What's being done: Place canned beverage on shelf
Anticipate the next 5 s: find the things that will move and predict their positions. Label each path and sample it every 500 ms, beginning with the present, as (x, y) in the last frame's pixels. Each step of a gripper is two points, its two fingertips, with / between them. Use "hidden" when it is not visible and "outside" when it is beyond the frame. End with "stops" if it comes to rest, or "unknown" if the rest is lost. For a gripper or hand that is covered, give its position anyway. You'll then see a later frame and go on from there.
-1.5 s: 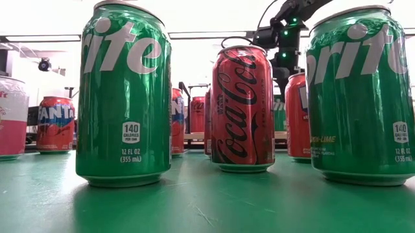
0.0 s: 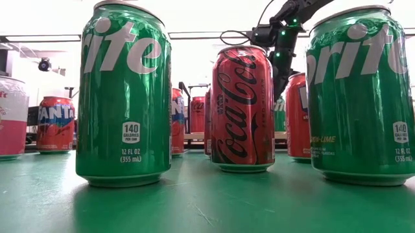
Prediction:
robot's left gripper: outside outside outside outside outside outside (134, 20)/outside (132, 48)/(136, 37) (130, 73)/(136, 72) (130, 88)/(137, 91) (129, 102)/(136, 107)
robot's right gripper: (273, 100)/(274, 100) (275, 100)/(275, 100) (260, 96)/(260, 96) (250, 75)/(250, 75) (242, 31)/(242, 31) (239, 13)/(239, 13) (235, 18)/(236, 18) stops

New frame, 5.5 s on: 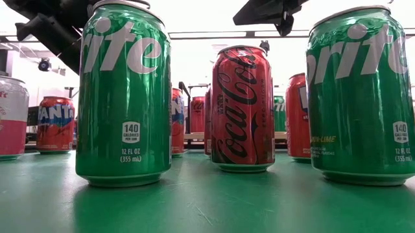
pink and white can: hidden hidden hidden hidden (186, 34) (209, 25) (224, 13) (229, 11) (230, 21) (232, 41) hidden
robot's left gripper: (129, 104)/(135, 108) (131, 94)/(137, 97) (140, 60)/(145, 61) (156, 32)/(160, 29) (188, 19)/(193, 15) (208, 8)/(215, 1) outside outside outside outside outside
robot's right gripper: (235, 21)/(235, 21) (234, 20)/(234, 20) (237, 18)/(237, 18) (246, 7)/(246, 7) (243, 4)/(245, 11) (235, 16)/(243, 29) (223, 8)/(233, 22) (223, 10)/(231, 21) (223, 13)/(231, 23) (228, 43)/(238, 48) (244, 72)/(254, 77)

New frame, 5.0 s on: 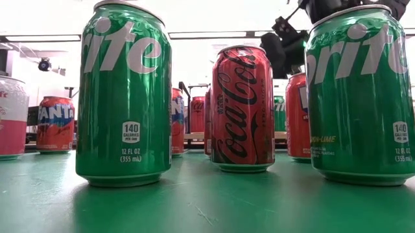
pink and white can: hidden hidden hidden hidden (281, 99) (276, 102) (272, 104) hidden hidden hidden hidden
robot's right gripper: (244, 72)/(254, 77) (252, 81)/(264, 85) (262, 86)/(274, 91) (273, 98)/(286, 101) (277, 100)/(290, 101) (268, 89)/(281, 92) (259, 105)/(272, 107) (252, 113)/(267, 113) stops

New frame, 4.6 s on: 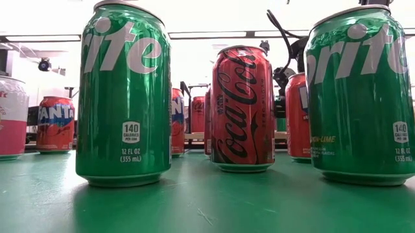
robot's left gripper: outside outside outside outside outside (149, 4)/outside (147, 9)/(149, 3) (144, 5)/(148, 1) stops
robot's right gripper: (253, 114)/(270, 114) (251, 112)/(270, 112) (253, 83)/(271, 87) (252, 50)/(264, 55) (261, 54)/(263, 55) (277, 79)/(277, 79) (274, 82)/(274, 82) (268, 87)/(268, 87) (270, 89)/(270, 89) (274, 90)/(274, 90) (269, 89)/(269, 89)

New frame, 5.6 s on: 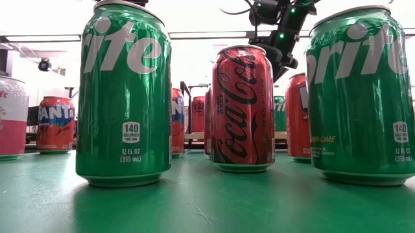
robot's left gripper: (144, 4)/(147, 0) (144, 4)/(147, 0) (144, 4)/(147, 0) (144, 4)/(147, 0) (144, 4)/(147, 0) (144, 4)/(147, 0) (144, 4)/(147, 1) (144, 5)/(147, 1) (146, 11)/(144, 3) (149, 32)/(146, 17) (152, 52)/(146, 34)
robot's right gripper: (265, 88)/(265, 88) (264, 88)/(264, 88) (263, 88)/(263, 88) (265, 92)/(265, 92) (262, 90)/(262, 90) (261, 91)/(261, 91) (260, 98)/(260, 98) (262, 107)/(262, 107) (262, 75)/(262, 75) (260, 45)/(260, 45) (256, 16)/(256, 16)

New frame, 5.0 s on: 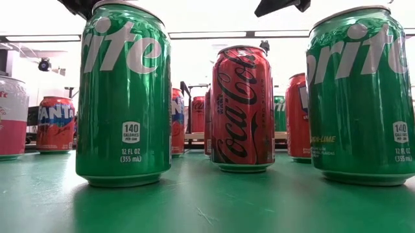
red and blue Fanta can: (169, 122) (169, 122) (169, 122) (169, 122) (169, 122) (169, 122) (169, 122) (169, 122) (170, 122) (173, 114) (183, 79)
robot's left gripper: (152, 52)/(146, 34) (159, 61)/(151, 44) (162, 68)/(159, 58) (166, 69)/(164, 66) (166, 83)/(166, 82) (165, 92)/(166, 91) (165, 93)/(167, 91) (164, 95)/(166, 92) (172, 107)/(176, 106) (173, 105)/(176, 103) (176, 64)/(179, 58)
robot's right gripper: (256, 16)/(256, 16) (250, 21)/(250, 21) stops

